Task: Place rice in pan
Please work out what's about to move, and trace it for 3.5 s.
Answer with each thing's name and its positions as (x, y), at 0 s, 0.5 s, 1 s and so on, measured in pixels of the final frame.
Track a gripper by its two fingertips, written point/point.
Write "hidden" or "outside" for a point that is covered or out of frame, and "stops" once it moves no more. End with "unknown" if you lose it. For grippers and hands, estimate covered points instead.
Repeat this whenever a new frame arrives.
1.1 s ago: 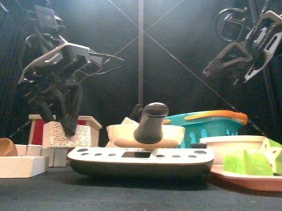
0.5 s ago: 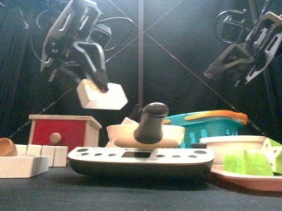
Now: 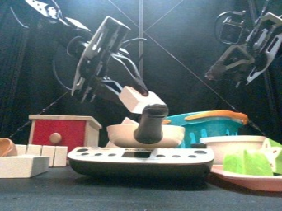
white rice block: (141, 103) (141, 110) (140, 118) (139, 123) (139, 127) (138, 130) hidden hidden
left gripper: (146, 95)/(130, 103) (147, 102)/(131, 111) (148, 109)/(132, 119) (150, 105)/(136, 116) (152, 97)/(142, 110) (155, 90)/(148, 104) (148, 102)/(142, 112) (142, 115)/(136, 120)

